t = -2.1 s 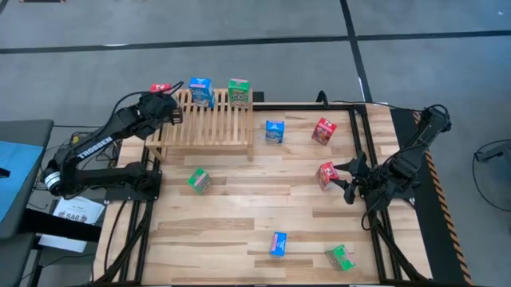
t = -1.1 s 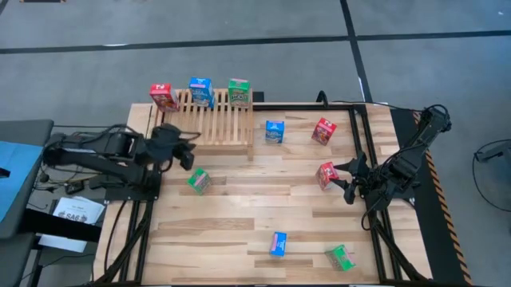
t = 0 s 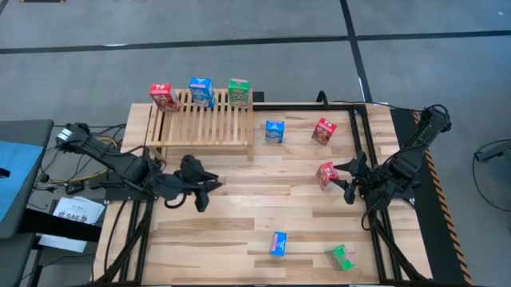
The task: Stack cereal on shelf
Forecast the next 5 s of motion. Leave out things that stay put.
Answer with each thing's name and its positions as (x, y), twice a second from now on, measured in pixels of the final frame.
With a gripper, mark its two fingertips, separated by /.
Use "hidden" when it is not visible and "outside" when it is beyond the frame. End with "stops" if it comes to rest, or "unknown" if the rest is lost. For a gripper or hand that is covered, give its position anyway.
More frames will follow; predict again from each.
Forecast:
robot's right gripper: (328, 178)/(333, 166) (327, 181)/(332, 170) (326, 184)/(330, 173) (326, 188)/(330, 176) (327, 196)/(329, 184) (326, 209)/(324, 199) (342, 214)/(331, 201) (344, 194)/(339, 180) (344, 214)/(349, 207) (336, 230)/(345, 222) (343, 243)/(354, 234)

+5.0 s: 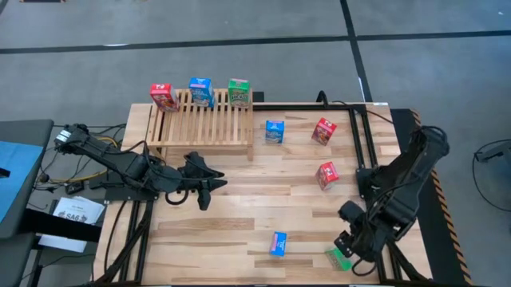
robot's left gripper: (225, 174)/(227, 181) (225, 174)/(227, 181) (225, 174)/(227, 181) (225, 174)/(227, 181) (221, 170)/(224, 178) (219, 189)/(219, 197) (207, 191)/(205, 199) (204, 182)/(203, 190) stops
robot's right gripper: (343, 243)/(354, 234) (340, 255)/(352, 245) (339, 259)/(350, 249) stops

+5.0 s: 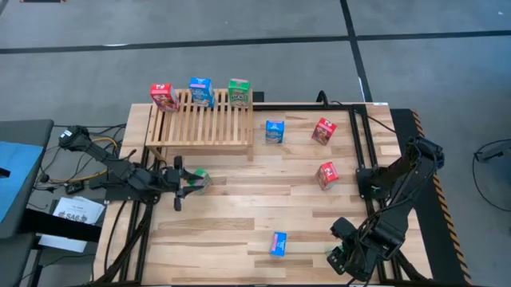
robot's left gripper: (203, 178)/(204, 186) (193, 171)/(193, 179) (196, 175)/(196, 183) stops

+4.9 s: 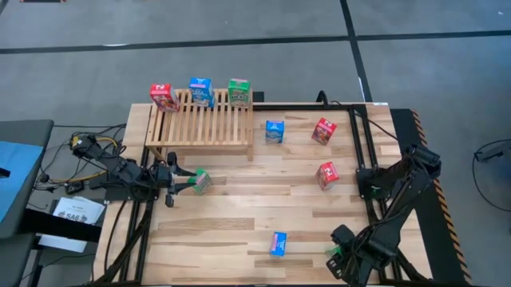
green cereal box: (340, 257) (338, 255) (335, 240) (311, 198) (288, 154) (275, 120) (268, 111) (260, 110) (251, 110) (242, 109) (241, 110)
robot's right gripper: (339, 262)/(351, 253) (340, 259)/(349, 253) (338, 239)/(347, 232) (316, 201)/(322, 192) (294, 158)/(298, 150) (282, 120)/(285, 111) (271, 112)/(274, 103) (263, 111)/(266, 100) (251, 113)/(253, 103) (248, 113)/(249, 102) (247, 115)/(247, 105)

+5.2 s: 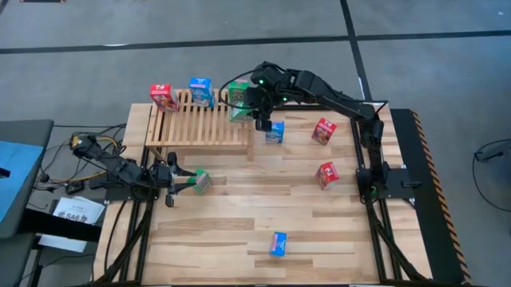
robot's right gripper: (248, 116)/(248, 106) (247, 116)/(248, 102) (246, 112)/(247, 97) (247, 110)/(248, 96) (261, 112)/(263, 98) (266, 120)/(268, 107) (256, 123)/(259, 109) (252, 124)/(255, 110) (255, 135)/(257, 122) (240, 139)/(240, 125) (236, 138)/(237, 125)

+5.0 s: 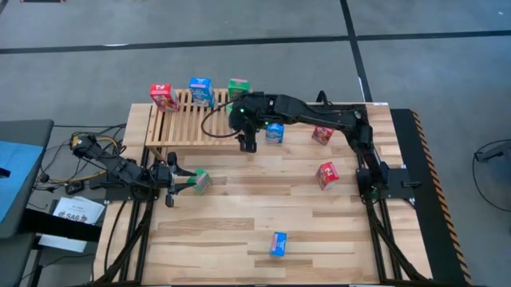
robot's right gripper: (236, 138)/(237, 125) (235, 148)/(236, 134) (226, 143)/(224, 127) (225, 125)/(225, 109) (226, 134)/(226, 119) (227, 126)/(228, 111) (225, 123)/(227, 108) (226, 121)/(227, 105) (232, 125)/(233, 109) (254, 148)/(255, 133) (265, 165)/(266, 150)

